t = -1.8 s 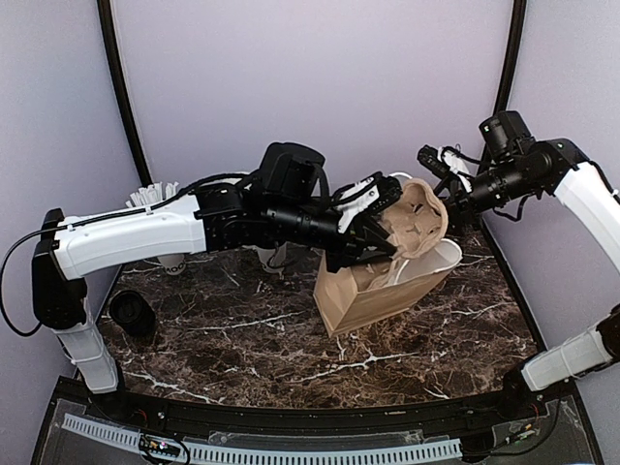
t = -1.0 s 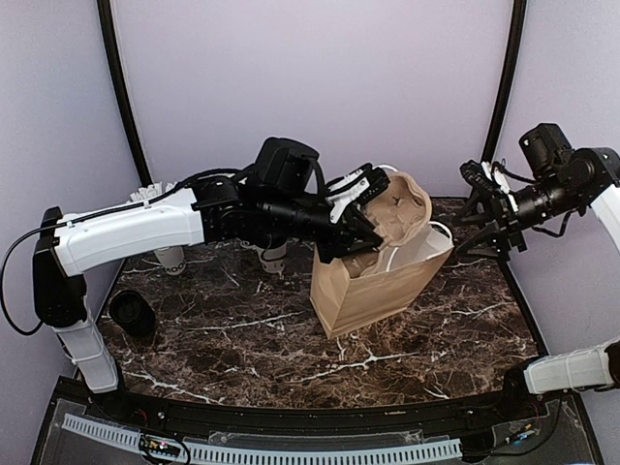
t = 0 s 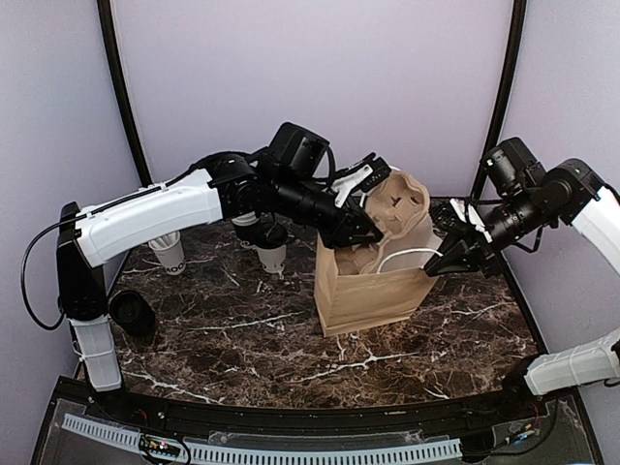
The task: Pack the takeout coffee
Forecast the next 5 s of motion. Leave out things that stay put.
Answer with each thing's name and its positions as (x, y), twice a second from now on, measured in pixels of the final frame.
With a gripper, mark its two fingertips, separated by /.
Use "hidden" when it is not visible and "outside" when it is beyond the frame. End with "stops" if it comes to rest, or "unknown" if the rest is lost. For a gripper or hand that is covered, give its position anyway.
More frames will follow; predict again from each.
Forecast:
brown paper bag with white handles: (374, 269) (367, 272) (361, 275) (356, 278) (355, 278) (353, 278) (354, 278) (360, 273) stops
brown pulp cup carrier: (380, 231) (375, 244) (369, 257) (365, 267) (365, 267) (364, 266) (366, 263) (373, 261) (374, 261) (371, 268) (368, 273)
robot's left gripper: (376, 233)/(380, 239) (373, 260)/(376, 267) (363, 263)/(366, 269) (360, 265)/(363, 272) (360, 265)/(363, 272) (358, 264)/(362, 270) (357, 267)/(361, 272) (368, 260)/(373, 266) (369, 265)/(374, 272) (368, 265)/(372, 272) (364, 277)/(367, 283)
robot's right gripper: (428, 273)/(427, 270) (422, 275)/(420, 269) (425, 262)/(415, 240) (421, 220)/(423, 200) (414, 233)/(418, 218) (406, 237)/(410, 232) (411, 229)/(411, 229) (415, 216)/(416, 215) (412, 215)/(413, 215) (411, 208)/(417, 202) (413, 201)/(413, 184)

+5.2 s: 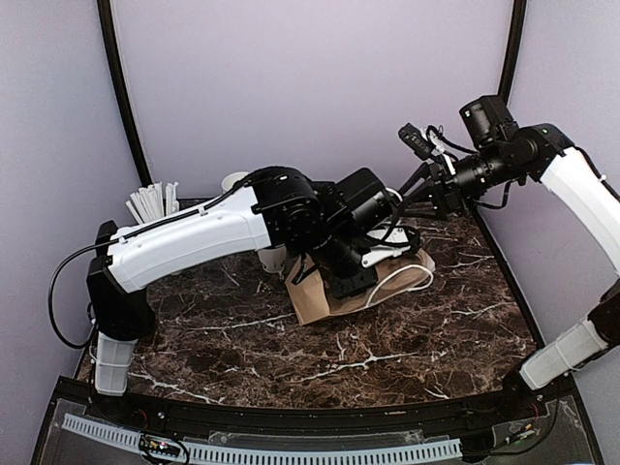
brown paper bag with white handles: (357, 271) (356, 271) (352, 270) (344, 272) (353, 270) (359, 280) (358, 281) (358, 276) (362, 271) (374, 268) (386, 265)
brown pulp cup carrier: (367, 274) (364, 275) (360, 275) (351, 280) (353, 279) (358, 288) (357, 288) (361, 282) hidden hidden hidden
robot's left gripper: (364, 279)/(367, 285) (366, 285)/(368, 292) (361, 282)/(363, 289) (353, 285)/(355, 291) (347, 275)/(349, 281) (355, 300)/(356, 307) (352, 301)/(353, 308) (353, 289)/(354, 296) (341, 205)/(344, 214) (311, 180)/(317, 191) (322, 205)/(338, 223)
robot's right gripper: (397, 212)/(396, 200) (383, 185)/(383, 184) (383, 179)/(383, 179) (384, 185)/(384, 185) (399, 192)/(399, 191) (392, 199)/(392, 199) (385, 218)/(385, 218) (386, 207)/(386, 206) (399, 185)/(400, 185) (413, 172)/(413, 171) (415, 176)/(416, 176)

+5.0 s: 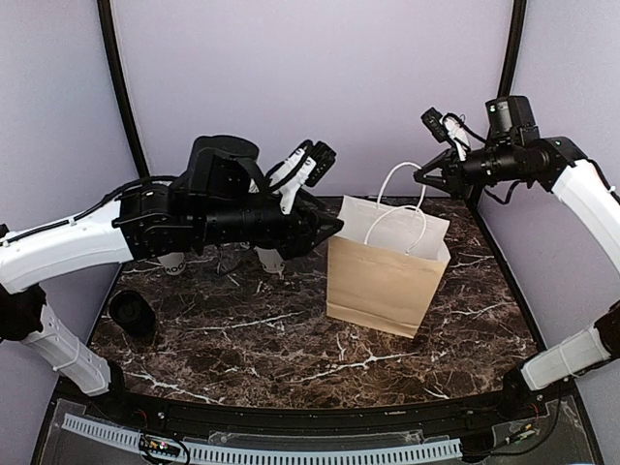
brown paper bag with white handles: (387, 264) (398, 257) (406, 241) (395, 263) (391, 297) (390, 298) (390, 298) (392, 298) (397, 294) (399, 292) (405, 292)
brown pulp cup carrier: hidden hidden (404, 249) (394, 272) (394, 294) (395, 296) (395, 297) (397, 297) (403, 292) (403, 290) hidden
robot's left gripper: (325, 208)/(341, 226) (356, 207)/(372, 223) (351, 209)/(366, 225) (367, 223)/(378, 239) (381, 280)/(388, 293) (379, 283)/(389, 312) (389, 300)/(383, 336) (411, 292)/(399, 326) (423, 277)/(411, 306) (419, 270)/(410, 304) (417, 268)/(413, 305)
robot's right gripper: (416, 177)/(417, 176) (424, 170)/(424, 169) (425, 157)/(425, 157) (418, 238)/(418, 238) (417, 271)/(417, 270) (413, 264)/(413, 264) (412, 260)/(411, 259) (411, 265)/(410, 264) (410, 269)/(410, 268) stops

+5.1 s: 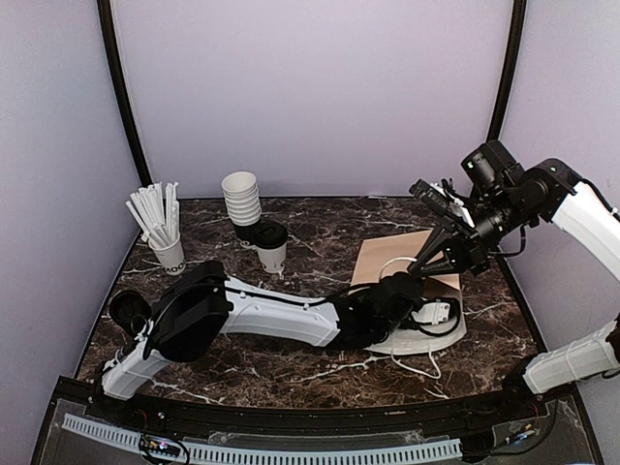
brown paper bag with white handles: (407, 293) (409, 298) (418, 305) (428, 312) (420, 294) (412, 259) (415, 233) (416, 228) (418, 248) (420, 262) (420, 262)
brown pulp cup carrier: hidden hidden hidden hidden (417, 286) (413, 262) (393, 230) (349, 256) (324, 302) (323, 318) (319, 326)
robot's left gripper: (418, 265)/(415, 302) (419, 270)/(417, 309) (435, 277)/(429, 313) (446, 289)/(439, 317) (424, 291)/(419, 317) (408, 253)/(415, 286) (389, 199)/(409, 238) (323, 243)/(336, 263) (308, 300)/(312, 298) (300, 307)/(312, 297) (303, 282)/(336, 283)
robot's right gripper: (412, 273)/(412, 273) (412, 272)/(411, 272) (412, 273)/(412, 272) (409, 272)/(408, 271) (419, 255)/(419, 254) (439, 213)/(439, 212) (449, 177)/(449, 177) (447, 147)/(450, 146) (439, 146)/(442, 147) (450, 161)/(457, 156) (452, 254)/(457, 238)

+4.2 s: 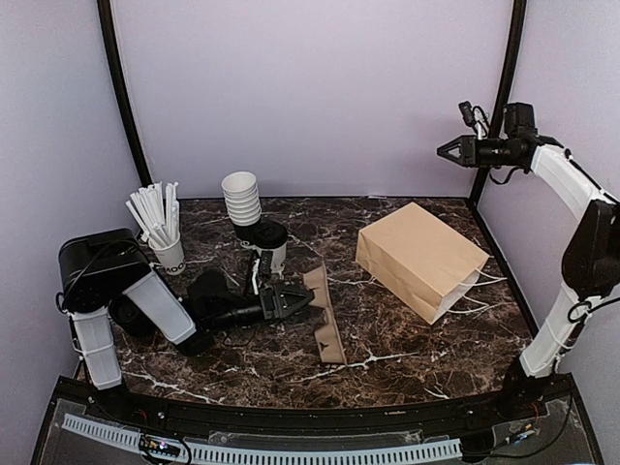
brown paper bag with white handles: (420, 262) (420, 262) (420, 262) (427, 260) (444, 256) (436, 263) (427, 265) (427, 265) (427, 265) (433, 262) (428, 259)
brown pulp cup carrier: (325, 314) (321, 322) (317, 330) stops
robot's left gripper: (308, 300)/(312, 294) (297, 289)/(320, 282) (301, 297)/(333, 306) (314, 284)/(344, 296) (344, 265)/(374, 283) (363, 267)/(394, 289) (356, 265)/(389, 288) (342, 249)/(380, 272) (339, 256)/(373, 277) (372, 273)/(401, 296) (404, 277)/(429, 306)
robot's right gripper: (438, 151)/(443, 152) (443, 213)/(448, 202) (473, 281)/(478, 258) (492, 287)/(492, 285) (490, 196)/(490, 196) (460, 182)/(460, 182) (448, 193)/(457, 171) (473, 174)/(486, 163) (491, 221)/(503, 217) (454, 211)/(462, 209) (428, 205)/(434, 204)

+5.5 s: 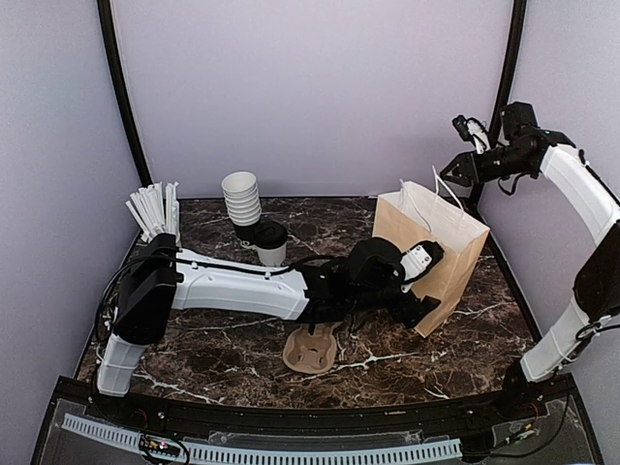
brown paper bag with white handles: (427, 257) (427, 257) (427, 256) (429, 247) (430, 237) (428, 233) (427, 232) (426, 230) (426, 232) (423, 257) (407, 293)
brown pulp cup carrier: (316, 332) (316, 332) (316, 332) (316, 332) (316, 332) (316, 332) (316, 332) (314, 330) (312, 325) (307, 286) (305, 183)
robot's left gripper: (414, 274)/(437, 304) (348, 260)/(382, 289) (334, 267)/(365, 294) (325, 274)/(354, 300) (295, 296)/(319, 311) (303, 315)/(322, 321) (310, 318)/(326, 322) (311, 328)/(324, 332) (313, 323)/(321, 326) (307, 281)/(314, 286) (313, 180)/(320, 187)
robot's right gripper: (442, 175)/(454, 173) (457, 183)/(471, 171) (445, 204)/(454, 201) (447, 196)/(447, 196) (449, 188)/(449, 188) (448, 186)/(448, 186) (448, 184)/(448, 184) (447, 183)/(447, 183) (447, 184)/(447, 183) (436, 211)/(436, 211) (414, 239)/(414, 239)

